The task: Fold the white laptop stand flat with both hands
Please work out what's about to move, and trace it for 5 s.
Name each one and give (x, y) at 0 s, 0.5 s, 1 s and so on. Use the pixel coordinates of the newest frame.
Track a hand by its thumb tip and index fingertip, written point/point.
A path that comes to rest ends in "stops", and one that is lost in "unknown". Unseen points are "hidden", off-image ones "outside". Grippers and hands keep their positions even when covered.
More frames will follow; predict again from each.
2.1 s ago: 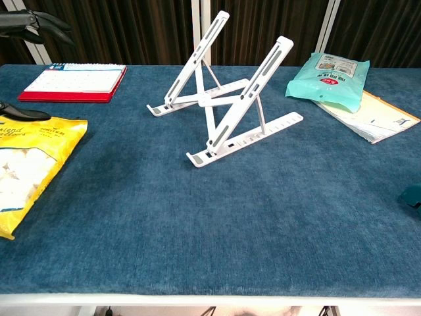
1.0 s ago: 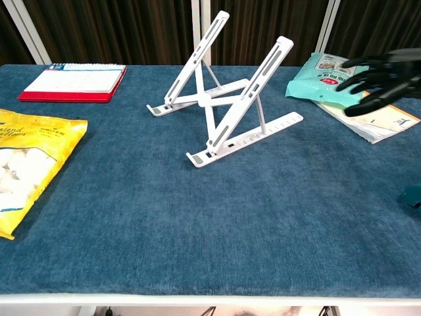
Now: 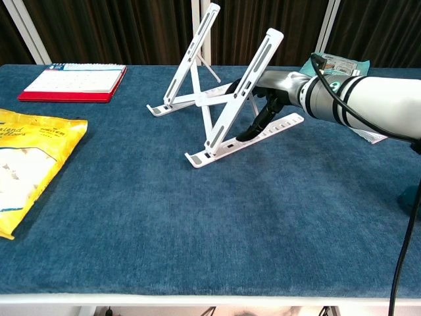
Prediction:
white folding laptop stand: (222, 100) (213, 99) (203, 98) (191, 119) (172, 137) (172, 137) (172, 137) (172, 137) stops
left robot hand: outside outside outside outside outside (24, 104)/(54, 41) (66, 110)/(97, 47) (112, 129)/(144, 72) (113, 148)/(149, 99) (95, 146)/(137, 94) (67, 142)/(111, 84)
right robot hand: (237, 139)/(226, 93) (217, 113)/(204, 73) (189, 88)/(172, 63) (205, 107)/(172, 90) (241, 107)/(195, 93) (236, 93)/(190, 69) (256, 106)/(218, 75) (272, 121)/(241, 87) (270, 131)/(235, 98) (254, 136)/(221, 108) (228, 129)/(205, 115)

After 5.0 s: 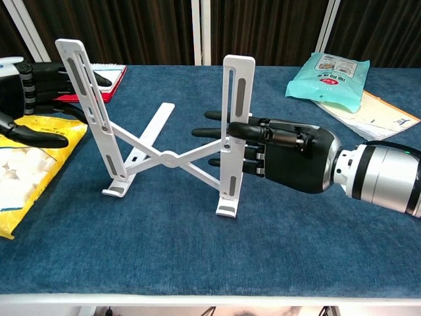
white folding laptop stand: (171, 140) (169, 141) (174, 138) (182, 146) (185, 153) (185, 153) (186, 153) (189, 153) (193, 150) (199, 156) (199, 156)
left robot hand: (67, 142)/(111, 84) (58, 133)/(100, 72) (35, 131)/(69, 67) (26, 131)/(59, 70) (56, 131)/(91, 78) (105, 131)/(138, 85) (135, 134)/(165, 92) (140, 137)/(173, 99) (153, 139)/(182, 109) (159, 155)/(184, 109) (79, 104)/(97, 45)
right robot hand: (228, 129)/(205, 115) (217, 154)/(199, 109) (206, 89)/(210, 48) (269, 50)/(281, 13) (298, 78)/(295, 37) (280, 135)/(259, 95) (260, 159)/(249, 135) (254, 169)/(242, 146) (239, 165)/(226, 143) (233, 168)/(218, 143) (249, 178)/(176, 134)

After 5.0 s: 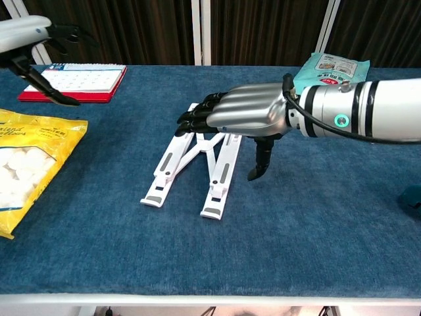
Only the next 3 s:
left robot hand: (79, 104)/(97, 45) (39, 106)/(53, 45) (34, 114)/(47, 57) (28, 115)/(39, 57) (20, 117)/(24, 58) (7, 116)/(0, 56) outside
right robot hand: (249, 178)/(176, 134) (234, 168)/(160, 142) (230, 172)/(159, 148) (218, 174)/(145, 152) (206, 169)/(156, 144) (292, 141)/(257, 95) (401, 97)/(420, 43)

